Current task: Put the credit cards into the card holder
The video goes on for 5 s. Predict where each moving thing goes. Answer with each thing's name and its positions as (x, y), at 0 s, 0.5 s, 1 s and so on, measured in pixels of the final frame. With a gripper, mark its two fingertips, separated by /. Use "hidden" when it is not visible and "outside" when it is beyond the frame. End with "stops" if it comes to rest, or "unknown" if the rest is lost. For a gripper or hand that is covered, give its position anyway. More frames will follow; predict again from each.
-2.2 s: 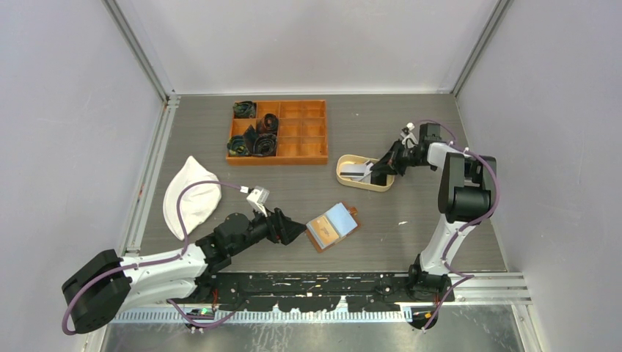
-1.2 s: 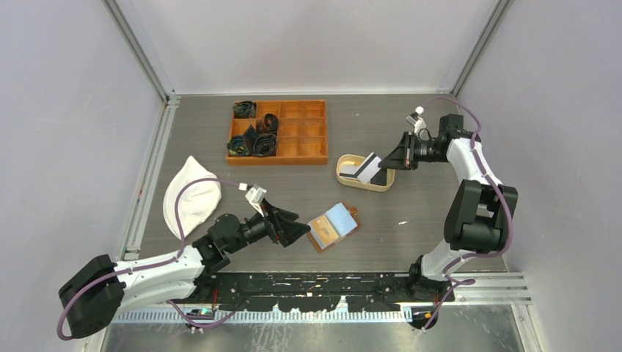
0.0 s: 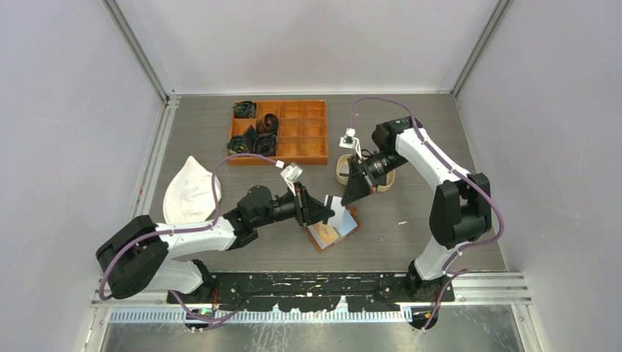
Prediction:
silver credit card with black stripe: (334, 210) (322, 223) (308, 221) (299, 218) (295, 216) (299, 213) (302, 210) (303, 216) (303, 222) (306, 227) (315, 225)
robot's left gripper: (332, 209)/(334, 211) (321, 221)/(322, 221) (309, 220)/(309, 221) (300, 217)/(300, 218) (296, 216)/(296, 216) (303, 212)/(303, 212) (303, 208)/(304, 210) (300, 210)/(302, 212) (299, 215)/(299, 215) (301, 220)/(302, 220) (316, 217)/(316, 217)
robot's right gripper: (341, 203)/(341, 203) (343, 211)/(345, 194) (344, 213)/(347, 187) (336, 212)/(340, 189) (323, 209)/(328, 196) (306, 220)/(307, 212) (305, 220)/(305, 220) (308, 227)/(308, 227) (322, 230)/(322, 212) (358, 230)/(354, 208) (361, 232)/(358, 226)

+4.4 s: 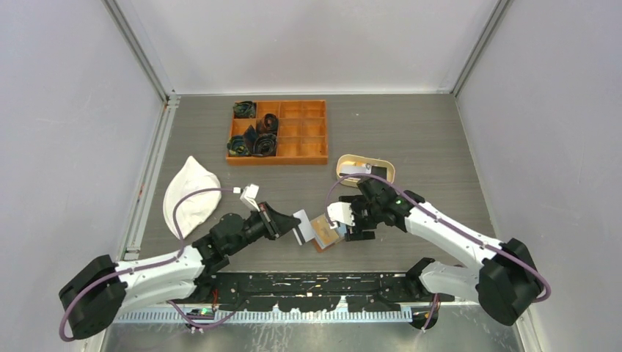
silver credit card with black stripe: (303, 227) (314, 226) (316, 225) (315, 227) (314, 229) (316, 229) (317, 229) (318, 228) (320, 228) hidden hidden
robot's left gripper: (299, 219)/(299, 219) (314, 217)/(314, 217) (316, 217)/(316, 217) (315, 217)/(315, 217) (313, 218)/(314, 218) (314, 218)/(314, 217) (316, 220)/(316, 220) (318, 222)/(319, 222) (321, 222)/(322, 222) stops
robot's right gripper: (354, 233)/(350, 210) (362, 229)/(359, 219) (355, 245)/(352, 240) (356, 239)/(352, 228) (342, 242)/(339, 233) stops

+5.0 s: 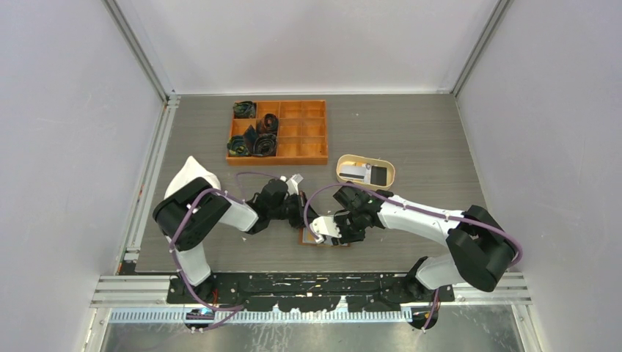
robot's right gripper: (345, 242)/(342, 235) (344, 241)/(342, 234) (343, 241)/(341, 233) (341, 240)/(338, 232) (318, 236)/(318, 236) (312, 235)/(312, 234) (316, 230)/(315, 230) (317, 230)/(317, 229) (321, 229)/(321, 228) (326, 228)/(326, 228) (335, 228)/(334, 226)

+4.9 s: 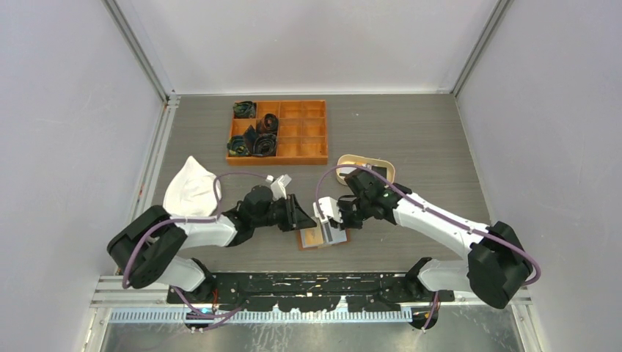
silver credit card with black stripe: (332, 231) (332, 229) (332, 229) (332, 229) (332, 229) (332, 229) (328, 229) (325, 229) (321, 230) (315, 231) (312, 232)
robot's left gripper: (313, 225)/(316, 224) (317, 228)/(318, 228) (315, 230)/(318, 230) (318, 231)/(321, 230) (318, 231)/(321, 230) (318, 229)/(321, 229) (311, 226)/(314, 226) (294, 227)/(307, 228) (298, 229)/(306, 230) stops
robot's right gripper: (334, 227)/(334, 226) (336, 219)/(336, 217) (334, 220)/(336, 217) (334, 218)/(339, 214) (332, 217)/(338, 214) (329, 216)/(332, 214) (325, 217)/(328, 216) (321, 218)/(324, 217) (316, 223)/(318, 222) (311, 230)/(314, 229) (316, 231)/(316, 230)

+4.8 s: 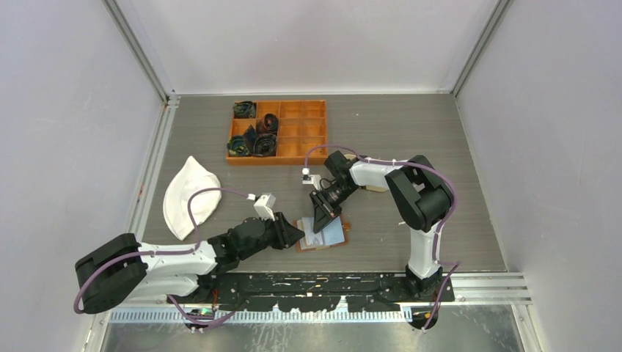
silver credit card with black stripe: hidden hidden hidden hidden (354, 171) (354, 171) (351, 171) (342, 170) (339, 168) (339, 168) (348, 163)
robot's left gripper: (299, 232)/(304, 232) (311, 231)/(313, 231) (304, 230)/(307, 229) (289, 218)/(303, 223) (286, 227)/(300, 229) (291, 230)/(306, 232) (293, 230)/(307, 232) (295, 231)/(309, 232) (297, 230)/(311, 232) stops
robot's right gripper: (314, 231)/(316, 231) (316, 230)/(316, 229) (342, 183)/(355, 168) (349, 144)/(369, 139) (357, 161)/(373, 163) (357, 172)/(369, 175) (354, 170)/(362, 173) (348, 166)/(352, 169) (346, 158)/(349, 161) (344, 162)/(346, 164) (349, 166)/(349, 166)

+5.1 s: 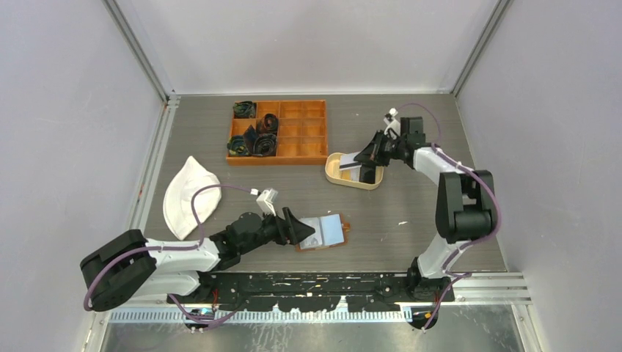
silver credit card with black stripe: (351, 160) (349, 153) (343, 158) (334, 175) (324, 192) (333, 222) (331, 225) (327, 219) stops
robot's left gripper: (301, 227)/(314, 229) (312, 205)/(319, 210) (331, 178)/(336, 188) (336, 175)/(336, 175) (319, 197)/(320, 197) (325, 225)/(326, 226) (324, 225)/(326, 229) (305, 218)/(314, 237) (319, 217)/(319, 218) (319, 220)/(319, 221) (323, 228)/(323, 229)
robot's right gripper: (355, 159)/(355, 159) (356, 152)/(356, 152) (351, 158)/(351, 158) (345, 166)/(345, 166) (349, 204)/(351, 180) (342, 231)/(338, 212) (334, 224)/(334, 224) (328, 216)/(328, 216) (328, 214)/(328, 214) (334, 221)/(332, 211) (332, 215)/(332, 215)

